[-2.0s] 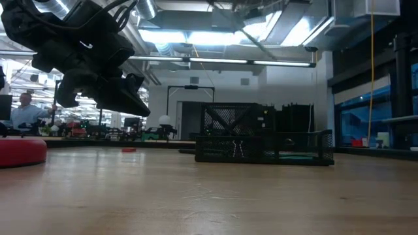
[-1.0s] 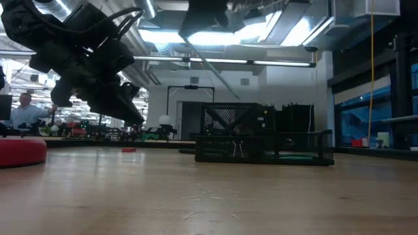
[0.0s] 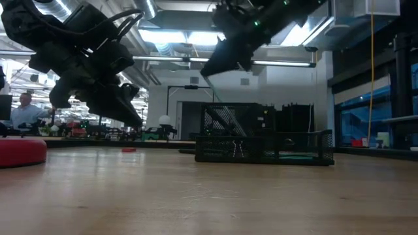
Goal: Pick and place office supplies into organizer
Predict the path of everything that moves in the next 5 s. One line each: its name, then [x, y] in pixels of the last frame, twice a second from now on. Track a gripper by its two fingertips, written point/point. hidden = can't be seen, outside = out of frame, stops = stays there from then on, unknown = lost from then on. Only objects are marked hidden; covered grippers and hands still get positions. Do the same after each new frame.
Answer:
green pencil: [225, 107] [229, 113] [232, 119] stops
black mesh desk organizer: [264, 135] [275, 135] [285, 136] stops
robot's left gripper: [141, 124]/[141, 124] [142, 124]/[142, 124] [142, 124]/[142, 124] [142, 124]/[142, 124] [142, 124]/[142, 124] [142, 124]/[142, 124] [144, 123]/[143, 123] [164, 99]/[160, 101] [179, 101]/[177, 102] [206, 128]/[203, 130] [215, 144]/[211, 147]
robot's right gripper: [202, 78]/[203, 79] [208, 95]/[209, 96] [208, 95]/[209, 96] [207, 94]/[208, 95] [206, 89]/[211, 93] [250, 62]/[253, 68] [257, 79]/[259, 83] [256, 75]/[258, 78] [256, 74]/[258, 78] [257, 76]/[259, 80] [260, 80]/[261, 83]

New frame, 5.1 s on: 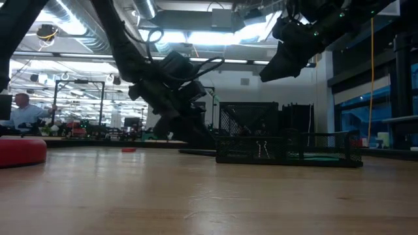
black pen: [204, 153] [204, 153] [204, 153] [204, 153] [204, 153] [195, 153] [189, 152] hidden hidden hidden hidden
robot's left gripper: [215, 145]/[210, 148] [213, 146]/[207, 149] [215, 142]/[209, 145] [216, 149]/[209, 151] [212, 160]/[206, 161] [209, 163]/[205, 164] [209, 162]/[207, 162] [202, 134]/[201, 135] [226, 77]/[225, 77] [242, 35]/[242, 35] [235, 56]/[235, 56]
robot's right gripper: [260, 80]/[262, 84] [260, 80]/[261, 84] [260, 80]/[261, 84] [260, 80]/[261, 84] [260, 80]/[261, 84] [261, 82]/[263, 85] [262, 82]/[263, 86] [262, 82]/[263, 86] [262, 82]/[263, 86] [267, 89]/[268, 92] [300, 110]/[301, 113]

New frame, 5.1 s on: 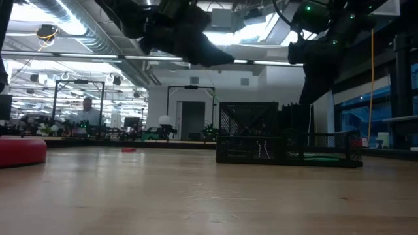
black pen: hidden hidden hidden hidden hidden hidden hidden [283, 114] [270, 79] [259, 71] [253, 83]
robot's left gripper: [233, 60]/[233, 60] [220, 82]/[219, 82] [208, 98]/[206, 98] [205, 100]/[203, 100] [205, 101]/[203, 100] [203, 102]/[202, 101] [187, 115]/[185, 115] [184, 117]/[183, 116] [179, 119]/[177, 118] stops
robot's right gripper: [301, 110]/[302, 113] [313, 137]/[312, 137] [318, 151]/[313, 150] [321, 165]/[313, 163] [320, 172]/[315, 170] [318, 171]/[316, 171] [314, 152]/[312, 152] [304, 119]/[303, 118] [291, 84]/[289, 82] [278, 66]/[276, 64] [273, 75]/[270, 72]

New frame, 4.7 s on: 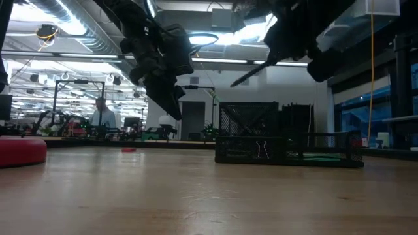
black pen: [253, 72] [253, 91] [253, 111] [252, 112] [256, 120] stops
robot's right gripper: [274, 68]/[271, 65] [272, 80]/[270, 77] [274, 97]/[271, 94] [274, 98]/[270, 95] [277, 100]/[268, 93] [284, 83]/[278, 74] [308, 68]/[306, 66] [298, 93]/[296, 92] [283, 119]/[283, 115] [277, 130]/[277, 127] [280, 157]/[277, 151]

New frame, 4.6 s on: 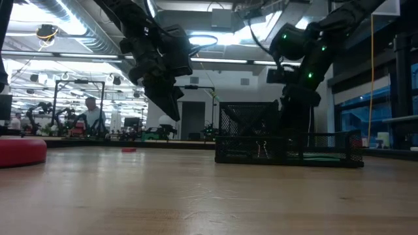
green pencil: [233, 120] [233, 120] [233, 120] [233, 120] [233, 120] [233, 120] [233, 120] [233, 120] [233, 120] [237, 119] [243, 117]
red-handled scissors: hidden hidden hidden hidden hidden hidden hidden [280, 105] [278, 72] [275, 69] [272, 87]
robot's left gripper: [177, 120]/[175, 119] [177, 120]/[175, 119] [177, 120]/[175, 119] [177, 120]/[175, 119] [177, 120]/[175, 119] [176, 121]/[175, 120] [176, 123]/[174, 122] [161, 127]/[160, 127] stops
robot's right gripper: [277, 136]/[276, 132] [281, 161]/[278, 155] [280, 163]/[280, 161] [282, 169]/[282, 168] [283, 168]/[282, 167] [294, 157]/[293, 155] [294, 151]/[293, 149] [289, 108]/[287, 105] [297, 74]/[292, 70] [294, 66]/[289, 61] [289, 84]/[282, 79]

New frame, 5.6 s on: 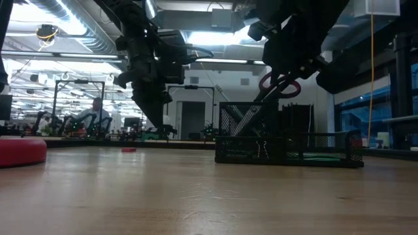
small red eraser: [129, 150] [129, 150] [129, 150] [129, 150] [129, 150] [129, 150] [130, 149] [131, 148] [131, 150] [135, 150] [139, 150]
robot's left gripper: [159, 128]/[158, 127] [159, 128]/[158, 127] [159, 128]/[158, 127] [158, 128]/[156, 127] [143, 132]/[142, 132] [128, 132]/[130, 133] [126, 130]/[136, 132] [122, 150]/[134, 152] [124, 155]/[133, 156] [128, 155]/[132, 156] [137, 149]/[139, 150]
robot's right gripper: [282, 95]/[275, 90] [281, 98]/[273, 91] [287, 101]/[270, 88] [301, 79]/[286, 69] [291, 61]/[285, 60] [280, 70]/[279, 67] [280, 74]/[281, 74] stops

